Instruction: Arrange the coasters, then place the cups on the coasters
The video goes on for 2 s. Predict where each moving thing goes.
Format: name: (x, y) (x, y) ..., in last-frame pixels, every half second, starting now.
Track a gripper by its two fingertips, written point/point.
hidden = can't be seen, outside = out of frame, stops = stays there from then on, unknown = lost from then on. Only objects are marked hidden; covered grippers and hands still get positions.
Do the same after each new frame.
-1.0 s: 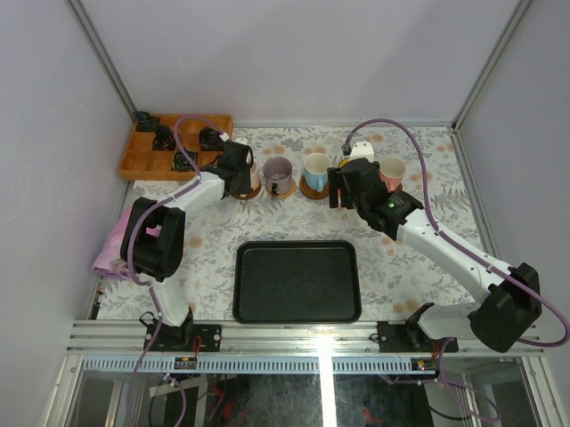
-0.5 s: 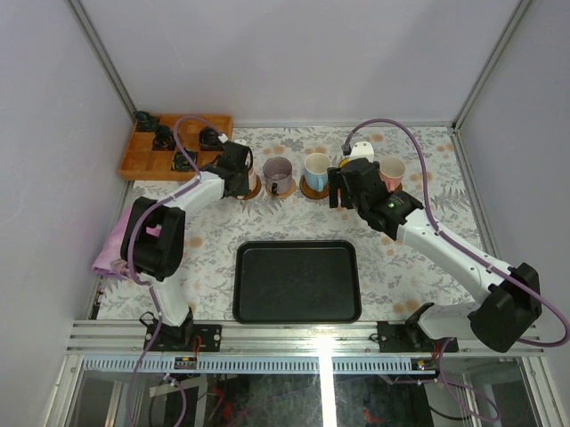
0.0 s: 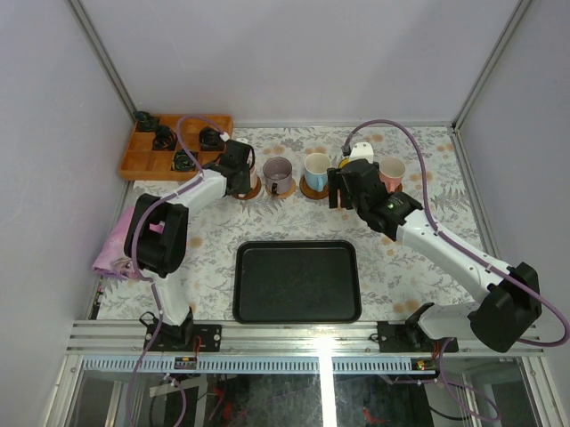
robot's left gripper: (240, 189)/(243, 188) (230, 186)/(247, 185) (218, 184)/(239, 182) (174, 195)/(204, 182) (142, 206)/(171, 187)
robot's right gripper: (334, 192)/(360, 188) (334, 193)/(360, 189) (351, 181)/(379, 180) (420, 181)/(447, 193) (443, 184)/(469, 203)

